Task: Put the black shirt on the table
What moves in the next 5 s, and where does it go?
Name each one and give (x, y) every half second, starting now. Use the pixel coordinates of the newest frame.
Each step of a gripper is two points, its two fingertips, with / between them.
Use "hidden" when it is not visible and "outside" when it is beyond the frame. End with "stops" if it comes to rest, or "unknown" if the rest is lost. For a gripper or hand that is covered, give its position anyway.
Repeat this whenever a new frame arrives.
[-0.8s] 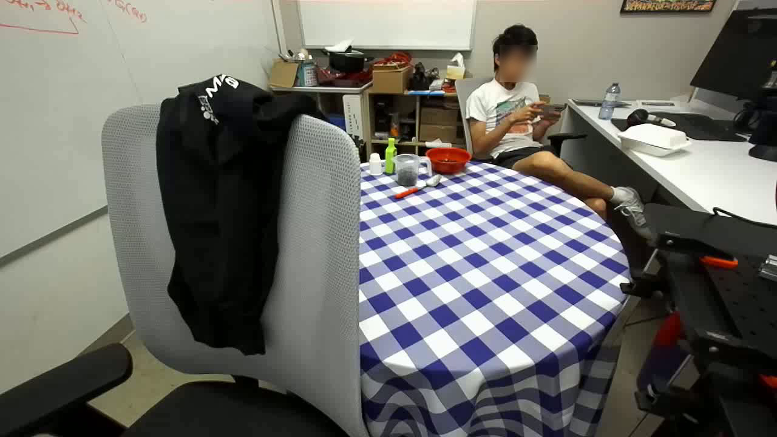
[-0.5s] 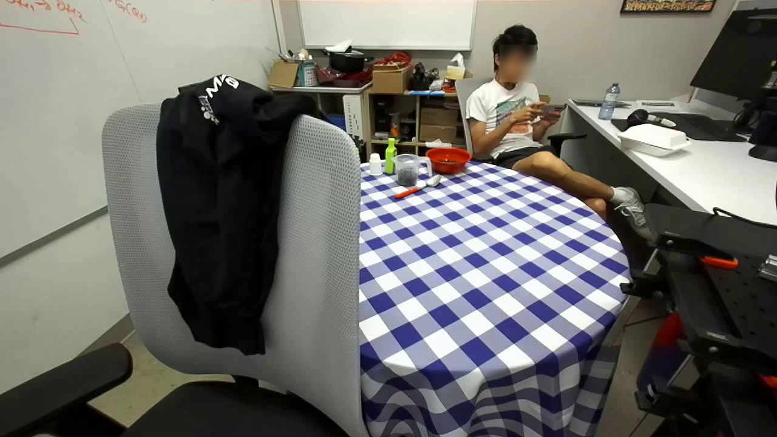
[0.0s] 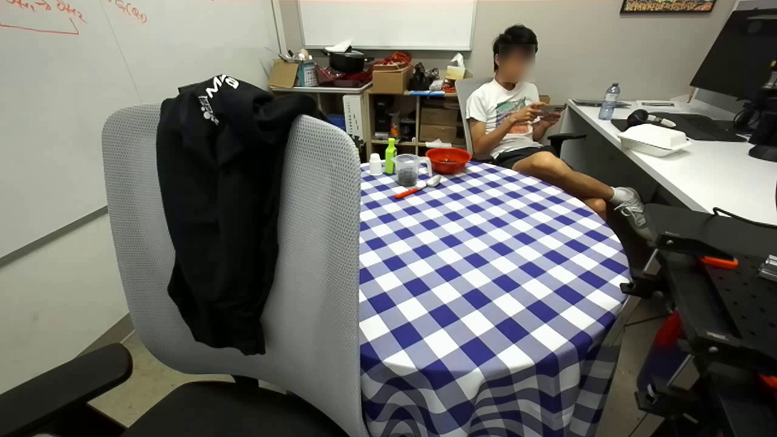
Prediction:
black shirt: (226, 200) (226, 200) (226, 200) (226, 200) (226, 200) (226, 200) (226, 200) (237, 187) (302, 131) (360, 80) (392, 78)
black robot gripper: outside outside outside outside outside (218, 106)/(269, 70) (231, 121)/(266, 102) (253, 65)/(267, 57) outside outside outside

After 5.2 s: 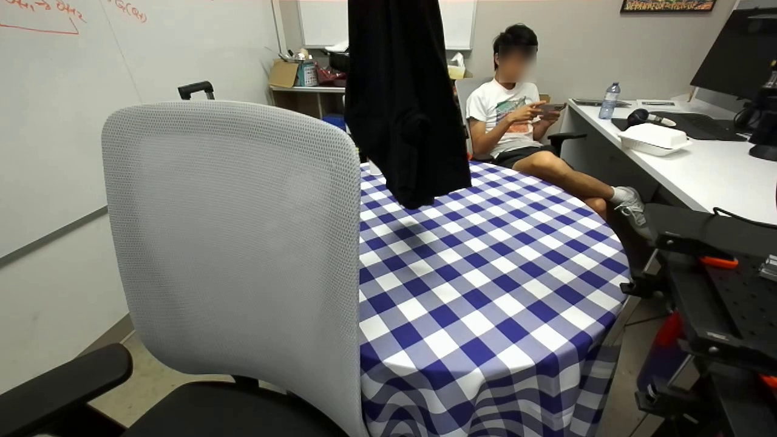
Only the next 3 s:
black shirt: (404, 87) (363, 144) (397, 179) (435, 213) (469, 242) (470, 248) (471, 252)
black robot gripper: outside outside outside outside (540, 87)/(578, 74) (529, 68)/(575, 59) (520, 51)/(573, 45)

